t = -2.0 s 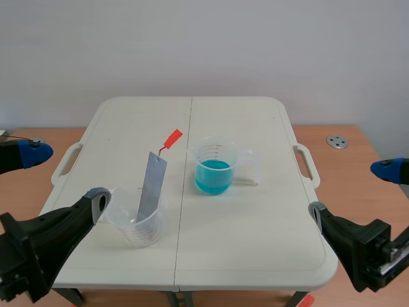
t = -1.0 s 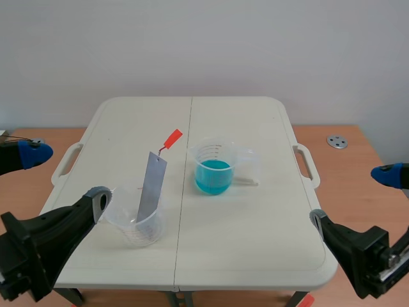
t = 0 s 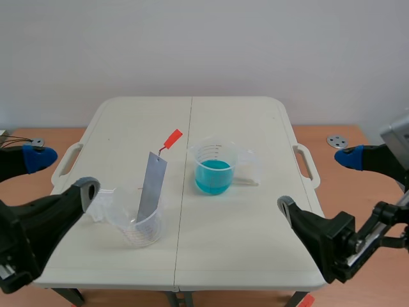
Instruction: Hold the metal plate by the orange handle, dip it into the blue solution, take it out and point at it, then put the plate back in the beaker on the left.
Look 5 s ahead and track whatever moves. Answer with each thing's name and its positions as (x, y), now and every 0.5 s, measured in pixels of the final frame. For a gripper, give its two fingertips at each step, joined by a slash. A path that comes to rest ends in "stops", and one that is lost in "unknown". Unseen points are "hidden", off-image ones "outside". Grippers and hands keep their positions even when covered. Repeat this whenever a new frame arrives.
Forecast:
robot's left gripper: (51, 158)/(91, 182) (70, 178)/(70, 178) outside outside outside outside outside outside outside outside outside
robot's right gripper: (290, 200)/(342, 160) (260, 190)/(307, 155) (214, 171)/(259, 147) (189, 154)/(232, 139) (152, 144)/(198, 132) (141, 148)/(185, 146) (128, 140)/(173, 141) (132, 144)/(165, 145) (139, 143)/(160, 144) (146, 141)/(156, 141) (148, 141)/(154, 141)

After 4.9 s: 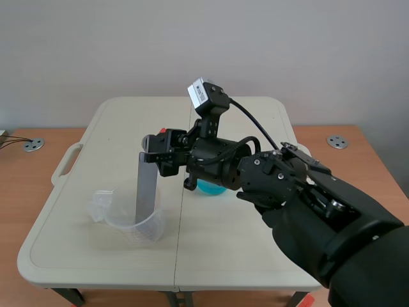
metal plate with orange handle: (148, 184) (142, 181) (137, 177) (126, 181) (114, 166) (95, 136) (121, 108) (173, 90) (192, 78) (206, 65) (204, 71)
robot's left gripper: outside outside outside outside outside outside outside outside (15, 299)/(15, 299) (30, 193)/(30, 193) (102, 145)/(102, 145)
robot's right gripper: (148, 141)/(154, 141) (149, 139)/(150, 139) (127, 138)/(127, 138) (111, 149)/(111, 149) (92, 122)/(92, 122) (69, 87)/(69, 87) (92, 43)/(93, 43) (163, 32)/(163, 32) outside (204, 1)/(204, 1) (197, 11)/(198, 11)

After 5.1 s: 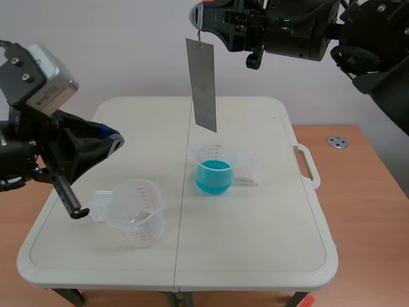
metal plate with orange handle: (203, 73) (212, 72) (214, 72) (214, 72) (214, 72) (213, 71) (213, 71) (216, 87) (219, 102) (221, 112) (219, 127)
robot's left gripper: (116, 140)/(116, 140) (154, 136)/(154, 136) (172, 125)/(172, 125) (191, 122)/(191, 122) (199, 121)/(199, 121) (133, 163)/(133, 163) (31, 173)/(31, 173) outside outside outside outside
robot's right gripper: (197, 14)/(197, 14) (210, 14)/(210, 14) (210, 13)/(211, 14) (210, 13)/(211, 14) (210, 13)/(211, 13) (210, 12)/(210, 12) (210, 12)/(210, 12) (209, 22)/(210, 22) (215, 43)/(215, 43) (219, 66)/(219, 66) (217, 86)/(217, 86)

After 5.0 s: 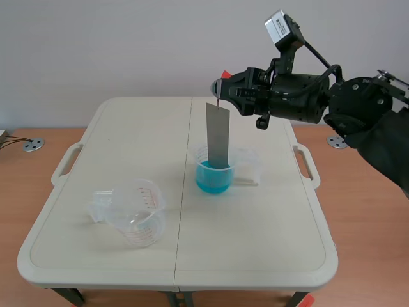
metal plate with orange handle: (219, 127) (218, 139) (219, 143) (219, 145) (219, 145) (219, 145) (219, 145) (222, 141) (227, 135) (228, 126) (226, 115)
robot's right gripper: (217, 86)/(217, 86) (215, 102)/(215, 102) (218, 111)/(218, 111) (218, 110)/(219, 110) (218, 110)/(219, 110) (218, 110)/(219, 110) (218, 110)/(219, 110) (218, 110)/(219, 110) (225, 99)/(226, 99) (232, 86)/(232, 86) (225, 74)/(225, 74)

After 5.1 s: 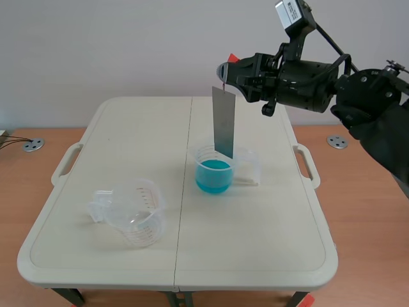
metal plate with orange handle: (224, 113) (217, 90) (217, 81) (220, 79) (221, 78) (222, 80) (221, 83) stops
robot's left gripper: outside outside outside outside (76, 154)/(76, 154) (153, 147)/(153, 147) (169, 132)/(169, 132) (167, 131)/(167, 131) (190, 139)/(190, 139) (190, 139)/(190, 139) (141, 126)/(141, 126)
robot's right gripper: (222, 69)/(223, 69) (218, 36)/(218, 37) (221, 21)/(221, 21) (221, 21)/(221, 21) (221, 23)/(221, 23) (220, 26)/(221, 26) (220, 29)/(221, 29) stops

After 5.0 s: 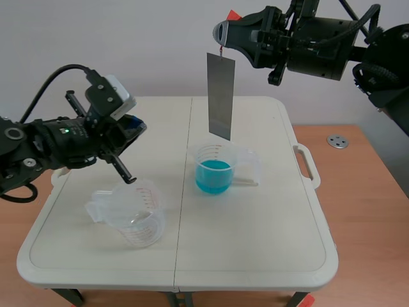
metal plate with orange handle: (221, 84) (220, 82) (196, 98) (164, 107) (132, 116) (102, 128) (95, 138) (95, 159) (97, 145) (112, 162) (121, 181)
robot's left gripper: (141, 126)/(141, 126) (20, 132)/(20, 132) outside outside outside outside outside outside outside stops
robot's right gripper: (220, 30)/(220, 30) (220, 27)/(220, 27) (191, 43)/(191, 43) (134, 31)/(135, 32) (106, 50)/(106, 50) (71, 66)/(71, 66) (67, 70)/(68, 70) (70, 97)/(71, 97) (72, 81)/(73, 81) (101, 112)/(101, 112) (110, 136)/(111, 136)

